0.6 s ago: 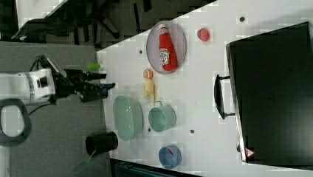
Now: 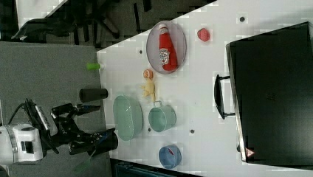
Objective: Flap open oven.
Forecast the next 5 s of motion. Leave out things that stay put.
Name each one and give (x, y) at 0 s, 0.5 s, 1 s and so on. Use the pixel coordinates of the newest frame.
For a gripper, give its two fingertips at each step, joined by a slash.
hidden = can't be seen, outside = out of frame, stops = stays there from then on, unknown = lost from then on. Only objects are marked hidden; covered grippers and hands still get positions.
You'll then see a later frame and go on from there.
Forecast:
oven door with black handle: (232, 96) (232, 96) (232, 96) (232, 96) (232, 96) (232, 96) (231, 96) (228, 96) (225, 96) (224, 95) (223, 95)
black robot gripper: (100, 108)/(115, 130) (116, 112)/(122, 121) (132, 112)/(135, 115) (157, 108)/(160, 112) (203, 106)/(204, 110) (229, 102)/(228, 106) (233, 97)/(232, 100) (226, 97)/(226, 99) (220, 96)/(220, 98) (216, 97)/(216, 99) (213, 99)/(214, 101)

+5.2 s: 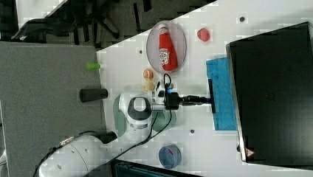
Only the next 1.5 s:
black robot gripper: (212, 100)/(213, 102) (201, 95)/(202, 96) (154, 95)/(156, 98) (120, 95)/(123, 99)

